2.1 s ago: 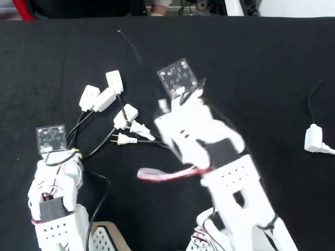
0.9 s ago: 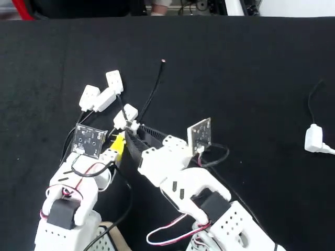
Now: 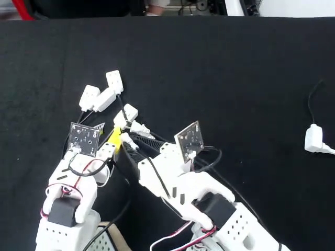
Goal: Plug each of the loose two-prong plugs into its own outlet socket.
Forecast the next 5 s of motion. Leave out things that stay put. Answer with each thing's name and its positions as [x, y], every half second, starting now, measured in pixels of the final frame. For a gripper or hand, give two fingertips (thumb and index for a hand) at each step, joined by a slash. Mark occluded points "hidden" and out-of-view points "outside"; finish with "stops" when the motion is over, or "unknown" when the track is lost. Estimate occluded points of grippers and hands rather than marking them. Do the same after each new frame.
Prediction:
white two-prong plug: [128, 140] [150, 131] hidden hidden hidden hidden hidden hidden hidden hidden hidden
white outlet socket: [115, 82] [115, 82] [115, 82] [115, 82] [115, 82] [116, 83] [116, 83] [116, 83] [116, 83] [115, 83] [119, 95]
left gripper: [118, 127]/[104, 123] [108, 128]/[93, 127] [75, 120]/[57, 120] [89, 96]/[71, 94] [109, 79]/[89, 80] [124, 74]/[103, 78] [125, 77]/[104, 81] [125, 77]/[105, 84] [123, 80]/[108, 84] [122, 81]/[108, 83] [125, 96]/[112, 93]
right gripper: [122, 142]/[130, 133] [143, 136]/[154, 128] [180, 126]/[190, 121] [192, 120]/[201, 115] [193, 117]/[203, 113] [194, 117]/[204, 112] [194, 117]/[204, 112] [194, 117]/[204, 112] [194, 117]/[204, 112] [194, 117]/[204, 112] [197, 116]/[207, 112]
human hand: outside outside outside outside [88, 249]/[44, 249] [99, 248]/[71, 250] [92, 236]/[53, 246] [105, 244]/[73, 250] outside outside outside

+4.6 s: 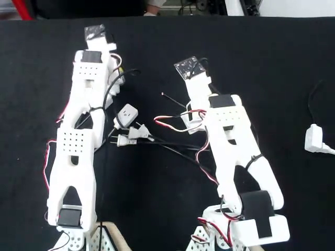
white outlet socket: [115, 84] [120, 98] [126, 112] [124, 159] [122, 170] [122, 171] [121, 172] [121, 172] [121, 172] [118, 175] [113, 181]
left gripper: [122, 81]/[107, 83] [126, 99]/[113, 96] [130, 118]/[119, 109] [127, 167]/[120, 154] [105, 176]/[96, 166] [79, 173]/[66, 168] [59, 171]/[42, 171] [59, 175]/[44, 177] stops
right gripper: [194, 117]/[204, 112] [198, 116]/[208, 111] [202, 115]/[213, 111] [203, 115]/[214, 111] [188, 126]/[198, 122] [168, 141]/[178, 135] [149, 156]/[157, 150] [129, 171]/[138, 165] [130, 168]/[139, 163] [127, 169]/[137, 164] [121, 173]/[130, 167]

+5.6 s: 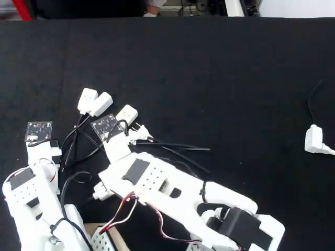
white two-prong plug: hidden hidden [114, 166] [114, 173] [110, 175] [106, 174] stops
left gripper: [59, 175]/[44, 177] [61, 175]/[46, 176] [64, 173]/[50, 173] stops
right gripper: [114, 179]/[122, 172] [112, 176]/[120, 169] [111, 173]/[120, 167] [111, 179]/[120, 172] [111, 182]/[119, 174] [112, 184]/[119, 174] [110, 188]/[118, 173] [102, 192]/[114, 173] [101, 185]/[113, 172] [99, 179]/[111, 168] [99, 179]/[110, 168]

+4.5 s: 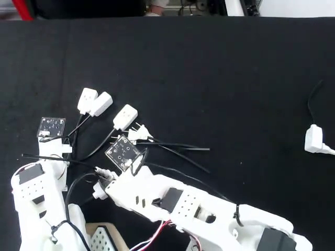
white two-prong plug: [106, 174] [106, 175] [106, 174] [105, 172] [107, 167] [110, 159] [130, 130] [148, 129] [136, 139] [133, 152] [136, 154]
white outlet socket: [87, 100] [87, 100] [87, 100] [87, 100] [87, 100] [87, 100] [88, 95] [88, 92] stops
left gripper: [65, 172]/[51, 172] [65, 172]/[51, 172] [65, 172]/[51, 172] [65, 173]/[51, 173] [65, 173]/[51, 173] [65, 173]/[51, 173] [80, 164]/[66, 162] [124, 133]/[115, 131] [129, 147]/[122, 139] [134, 145]/[116, 137] [132, 141]/[112, 135]
right gripper: [99, 179]/[111, 168] [99, 179]/[110, 168] [99, 179]/[110, 169] [99, 177]/[110, 169] [101, 170]/[112, 163] [104, 163]/[116, 155] [121, 130]/[136, 123] [139, 127]/[155, 125] [127, 140]/[143, 137] [125, 150]/[134, 145] [128, 152]/[134, 146]

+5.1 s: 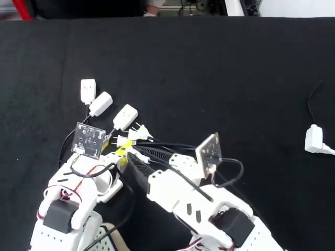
white two-prong plug: [136, 154] [125, 167] [115, 179] [113, 178] [112, 177] [112, 176] [110, 175] hidden hidden hidden hidden
white outlet socket: [108, 188] [108, 188] [107, 188] [106, 188] [106, 188] [105, 188] [104, 187] [106, 188] [111, 186] [141, 168] [203, 163]
left gripper: [131, 141]/[111, 135] [100, 145]/[83, 141] [70, 150]/[55, 148] [70, 150]/[56, 149] [71, 151]/[57, 149] [71, 151]/[56, 149] [70, 151]/[56, 149] [71, 151]/[56, 149] stops
right gripper: [128, 153]/[135, 146] [120, 168]/[127, 161] [112, 183]/[120, 175] [111, 182]/[118, 174] [110, 181]/[117, 173] [109, 180]/[117, 173] [108, 180]/[116, 173] [110, 182]/[118, 175] [115, 181]/[124, 174] [145, 168]/[153, 161] [208, 165]/[217, 159]

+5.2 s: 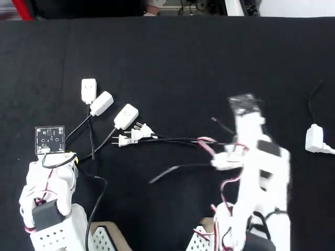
white outlet socket: [228, 161] [293, 161] [329, 164] [333, 165] hidden [334, 165] stops
white two-prong plug: [127, 141] [127, 141] [127, 141] [127, 141] [127, 141] [127, 141] [127, 141] [127, 141] [126, 145] [126, 150] [125, 154]
white two-prong plug: [139, 134] [139, 134] [139, 134] [139, 134] [139, 134] [139, 134] [139, 134] [139, 134] [139, 140] [138, 145] [138, 149]
white two-prong plug: [147, 131] [147, 131] [147, 131] [147, 131] [147, 131] [147, 131] [147, 131] [147, 131] [150, 135] [152, 139] [154, 143]
right gripper: [233, 164]/[242, 158] [297, 166]/[304, 162] [330, 169]/[334, 165] outside [292, 147]/[309, 153] [229, 130]/[248, 135] [153, 123]/[170, 126] [141, 127]/[155, 132] [153, 114]/[167, 118] [165, 102]/[179, 103] [174, 92]/[188, 92]

